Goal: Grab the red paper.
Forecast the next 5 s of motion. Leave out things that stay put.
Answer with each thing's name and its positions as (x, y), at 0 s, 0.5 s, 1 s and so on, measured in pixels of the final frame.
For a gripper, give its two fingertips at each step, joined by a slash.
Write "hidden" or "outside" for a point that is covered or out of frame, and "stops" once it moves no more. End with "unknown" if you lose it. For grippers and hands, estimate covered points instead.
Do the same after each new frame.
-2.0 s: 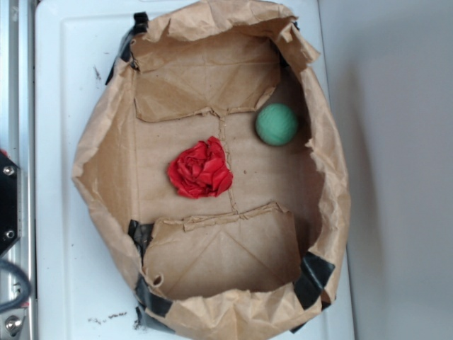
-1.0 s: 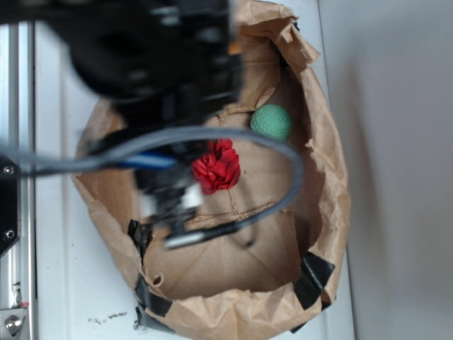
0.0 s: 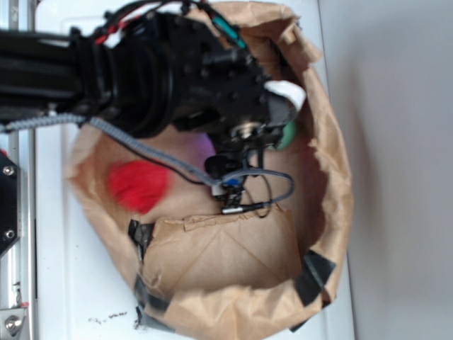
crumpled red paper: (139, 185) (174, 188) (174, 188) hidden (174, 188) (174, 188) (174, 188) (175, 189) (178, 189) (180, 190) (182, 191)
black robot gripper: (226, 186)/(226, 124) (222, 169)/(219, 132) (215, 193)/(205, 118) (201, 265)/(202, 182) (185, 259)/(198, 177) (168, 238)/(163, 127) (144, 234)/(150, 142) (164, 228)/(174, 157) (180, 216)/(187, 181) (183, 189)/(185, 154) (186, 163)/(183, 127)

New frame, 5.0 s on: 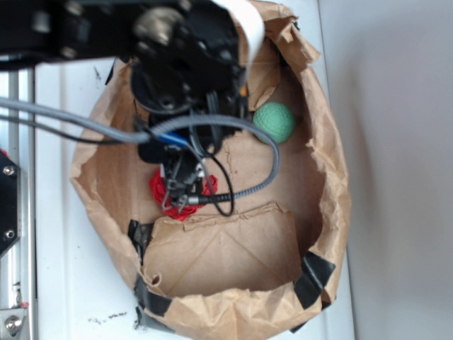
crumpled red paper: (182, 191) (182, 191) (182, 191) hidden hidden (180, 184) (176, 183) stops
black robot gripper: (186, 163)/(183, 127) (201, 207)/(200, 162) (188, 232)/(197, 163) (172, 228)/(178, 177) (156, 223)/(160, 191) (132, 185)/(130, 153) (132, 190)/(123, 110) (131, 208)/(120, 110) (140, 220)/(139, 131) (158, 215)/(156, 129) (197, 191)/(194, 117)

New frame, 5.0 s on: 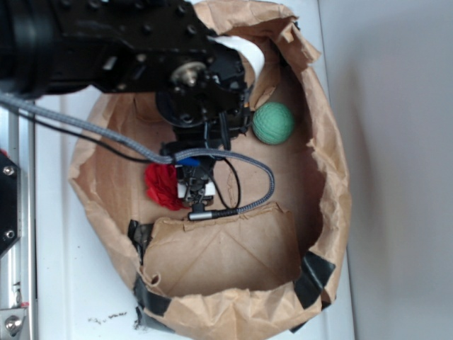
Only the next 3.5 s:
crumpled red paper: (176, 183) (160, 176) (147, 183) (147, 183) (147, 184) (146, 188) (141, 191) (132, 193)
black robot gripper: (197, 191)/(194, 117) (197, 218)/(200, 150) (176, 227)/(181, 156) (170, 221)/(171, 150) (165, 216)/(161, 144) (164, 218)/(161, 151) (166, 212)/(168, 163) (159, 216)/(160, 177)

